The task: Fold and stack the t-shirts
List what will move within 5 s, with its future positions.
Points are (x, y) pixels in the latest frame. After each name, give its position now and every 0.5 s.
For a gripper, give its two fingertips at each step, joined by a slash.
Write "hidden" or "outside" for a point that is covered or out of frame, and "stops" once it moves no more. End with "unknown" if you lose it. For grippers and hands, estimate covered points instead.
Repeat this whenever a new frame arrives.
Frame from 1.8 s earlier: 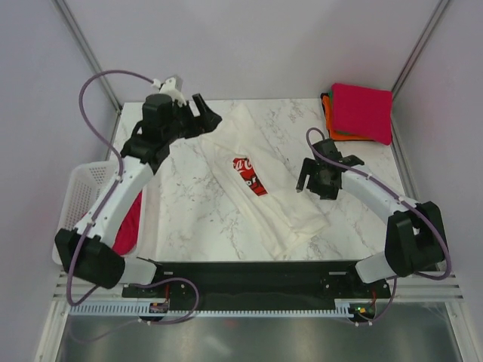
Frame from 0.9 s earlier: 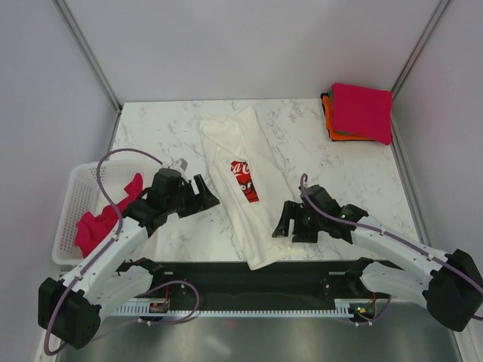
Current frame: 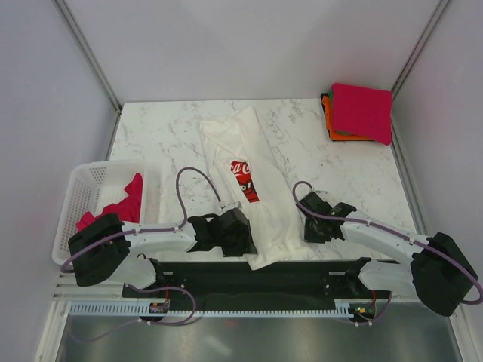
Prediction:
white t-shirt with red logo: (250, 186) (250, 186) (250, 186) (250, 186) (249, 186) (247, 191) (242, 189) (241, 177) (241, 170) stops
robot's left gripper: (243, 253)/(256, 251) (243, 255)/(256, 253) (238, 264)/(252, 261) (240, 264)/(252, 261) (251, 260)/(253, 259) (234, 250)/(234, 250) (215, 248)/(215, 248) (208, 199)/(208, 199) (208, 177)/(208, 177) (203, 169)/(211, 165) (194, 158)/(205, 153)
robot's right gripper: (309, 240)/(309, 240) (296, 232)/(313, 235) (303, 241)/(303, 241) (301, 241)/(302, 241) (301, 240)/(301, 240) (292, 251)/(292, 251) (280, 237)/(280, 237) (277, 192)/(277, 192) (271, 172)/(271, 172) (265, 160)/(280, 161) (264, 162)/(280, 163)

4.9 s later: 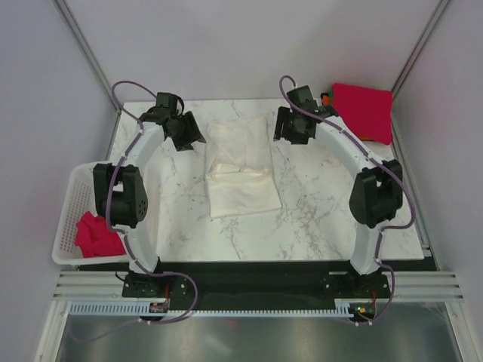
white t-shirt with red logo: (241, 169) (241, 169) (241, 169) (241, 169) (241, 169) (241, 169) (241, 169) (241, 171) (241, 181) (244, 199) (244, 203)
robot's left gripper: (194, 148)/(205, 142) (180, 196)/(191, 192) (176, 201)/(187, 197) (182, 201)/(193, 198) (195, 213)/(204, 208) (201, 225)/(211, 219) (213, 219)/(218, 215) (215, 212)/(215, 212) (210, 213)/(210, 213) (205, 212)/(205, 212) (207, 188)/(207, 188)
robot's right gripper: (274, 139)/(291, 143) (250, 191)/(264, 190) (252, 155)/(266, 155) (273, 169)/(288, 171) (272, 202)/(284, 205) (277, 205)/(277, 205) (277, 205)/(277, 205) (277, 206)/(277, 206) (285, 212)/(285, 212) (290, 205)/(290, 205) (286, 183)/(286, 183)

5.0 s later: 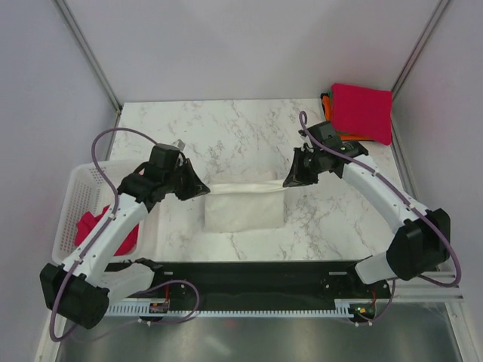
white t-shirt with red logo: (244, 203) (243, 200) (241, 198) (241, 198) (241, 199) (241, 200) (241, 200) (247, 193) (271, 167) (306, 131) (323, 100)
robot's left gripper: (207, 190)/(207, 190) (206, 179)/(206, 179) (197, 160)/(207, 154) (208, 195)/(218, 191) (214, 224)/(223, 221) (199, 196)/(211, 195) (184, 206)/(196, 206) (178, 203)/(192, 203) (170, 201)/(184, 200) (160, 201)/(174, 198) (160, 201)/(174, 198)
robot's right gripper: (286, 184)/(286, 184) (278, 174)/(278, 174) (278, 151)/(294, 155) (254, 193)/(267, 195) (273, 219)/(286, 221) (278, 202)/(300, 204) (266, 180)/(282, 184) (267, 184)/(267, 184) (287, 144)/(287, 144) (318, 102)/(318, 102) (337, 73)/(337, 73)

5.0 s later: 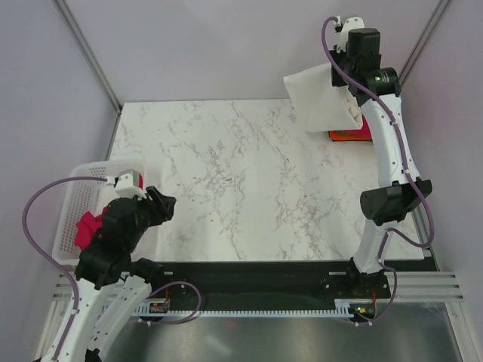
white t-shirt with red logo: (325, 98) (339, 95) (349, 91) (355, 92) (358, 101) (362, 106) stops
robot's right gripper: (338, 73)/(338, 73) (354, 68)/(354, 68) (371, 63)/(371, 63) (380, 65)/(380, 65) (384, 76)/(384, 76) (389, 83)/(394, 84) (395, 83)/(419, 92) (336, 83)/(355, 92) (250, 220)/(270, 217) (252, 226)/(274, 223) (246, 226)/(266, 221)

